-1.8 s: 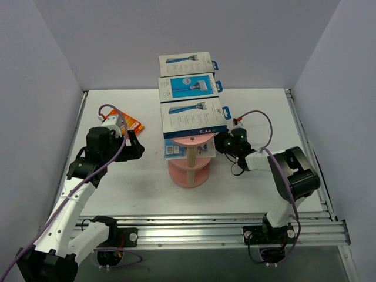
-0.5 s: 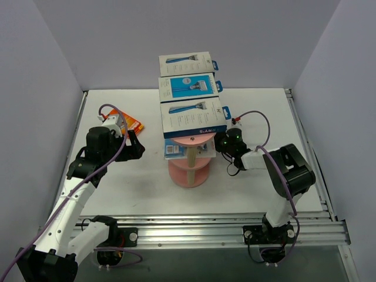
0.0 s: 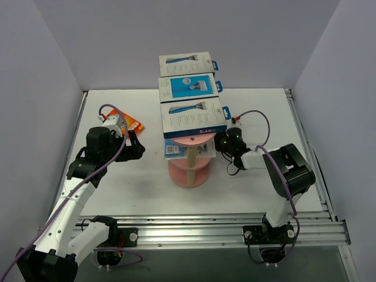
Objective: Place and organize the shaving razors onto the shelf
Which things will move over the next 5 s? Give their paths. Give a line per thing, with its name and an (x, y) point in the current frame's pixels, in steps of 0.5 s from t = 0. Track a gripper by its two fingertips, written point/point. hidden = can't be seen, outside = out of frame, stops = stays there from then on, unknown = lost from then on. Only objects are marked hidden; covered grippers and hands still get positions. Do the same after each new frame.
robot's left gripper: (126, 150)/(144, 148) (126, 150)/(144, 148) (126, 150)/(144, 148) (125, 150)/(143, 148) (120, 151)/(139, 148) (110, 158)/(126, 148) (119, 148)/(130, 136) (125, 147)/(133, 135) (127, 141)/(134, 130) (133, 139)/(136, 134) (128, 139)/(128, 138)
robot's right gripper: (205, 138)/(207, 139) (204, 137)/(208, 140) (205, 136)/(211, 140) (219, 132)/(225, 137) (227, 148)/(233, 153) (238, 153)/(242, 158) (237, 153)/(239, 159) (239, 151)/(242, 157) stops

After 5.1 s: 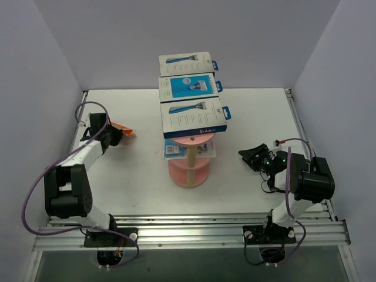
orange razor box: (117, 129) (115, 143) (123, 155) (141, 161) (144, 164) (147, 167) (149, 170) stops
robot's left gripper: (124, 135)/(124, 135) (119, 148)/(119, 148) (129, 167)/(129, 167) (141, 179)/(141, 179) (147, 184)/(147, 184) (148, 197)/(153, 190) (143, 178)/(148, 172) (133, 156)/(133, 156) (128, 144)/(128, 144) (134, 147)/(134, 147) (140, 150)/(140, 150)
robot's right gripper: (240, 152)/(243, 157) (242, 146)/(247, 151) (238, 160)/(246, 165) (227, 176)/(234, 180) (211, 188)/(220, 192) (208, 185)/(217, 190) (209, 185)/(218, 190) (209, 186)/(218, 191) stops

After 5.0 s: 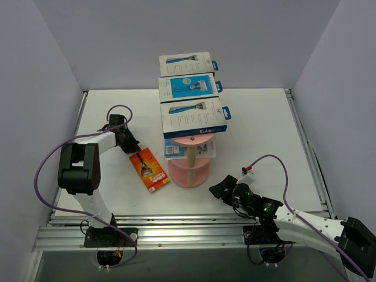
orange razor box: (149, 170) (154, 180) (158, 190) (163, 198) (166, 201) (165, 203) (166, 204) (167, 205) (169, 205) (178, 201) (190, 198)
robot's left gripper: (140, 150)/(140, 150) (145, 155)/(145, 155) (145, 171)/(145, 171) (149, 179)/(149, 179) (148, 183)/(148, 183) (148, 186)/(148, 186) (150, 187)/(150, 187) (150, 188)/(150, 188) (151, 190)/(151, 190) (157, 194)/(157, 194) (168, 198)/(168, 198)
robot's right gripper: (210, 189)/(219, 193) (208, 189)/(216, 193) (201, 197)/(210, 200) (197, 203)/(202, 205) (188, 211)/(193, 213) (184, 212)/(189, 213) (180, 213)/(186, 214) (179, 214)/(185, 215) (182, 212)/(187, 214) (195, 205)/(199, 206) (207, 194)/(211, 196)

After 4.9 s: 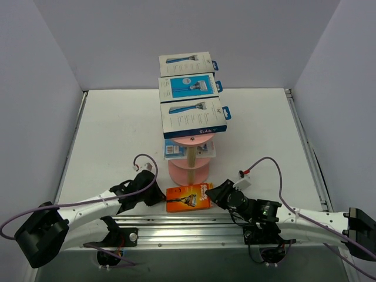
orange razor box: (189, 197) (194, 200) (194, 199) (201, 195) (208, 190) (215, 186) (221, 179) (226, 171) (229, 166) (228, 164) (226, 165)
robot's left gripper: (167, 198)/(167, 198) (171, 196)/(171, 196) (169, 197)/(169, 197) (158, 190)/(166, 187) (146, 172)/(159, 166) (136, 152)/(150, 145) (132, 146)/(146, 139) stops
robot's right gripper: (205, 192)/(209, 195) (209, 199)/(213, 201) (211, 196)/(215, 197) (219, 188)/(222, 190) (226, 186)/(229, 187) (230, 174)/(233, 175) (238, 162)/(241, 163) (240, 157)/(242, 157) (239, 155)/(241, 155) (239, 153)/(241, 154) (237, 158)/(239, 158)

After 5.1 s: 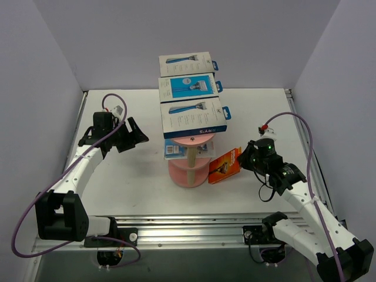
orange razor box: (225, 166) (228, 166) (226, 164) (222, 165) (218, 167) stops
robot's right gripper: (237, 158)/(239, 159) (237, 157)/(239, 157) (234, 154)/(236, 155) (230, 155)/(232, 155) (228, 158)/(229, 158) (227, 158)/(229, 159) (231, 156)/(233, 157) (234, 162)/(236, 163) (237, 163)/(238, 164) (240, 165)/(242, 166) (239, 162)/(241, 162)

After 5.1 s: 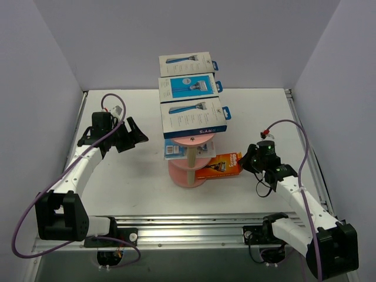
orange razor box: (218, 166) (217, 163) (216, 161) (214, 160) (211, 160) (206, 161) (200, 162) (197, 163) (193, 163) (190, 163) (189, 163)
robot's right gripper: (239, 161)/(241, 162) (238, 157)/(240, 158) (237, 155)/(239, 156) (234, 154)/(235, 155) (231, 154)/(233, 155) (226, 155)/(228, 156) (219, 158)/(220, 158) (216, 158)/(218, 159) (212, 159)/(214, 160) (210, 160)/(211, 161) (209, 161)/(210, 162)

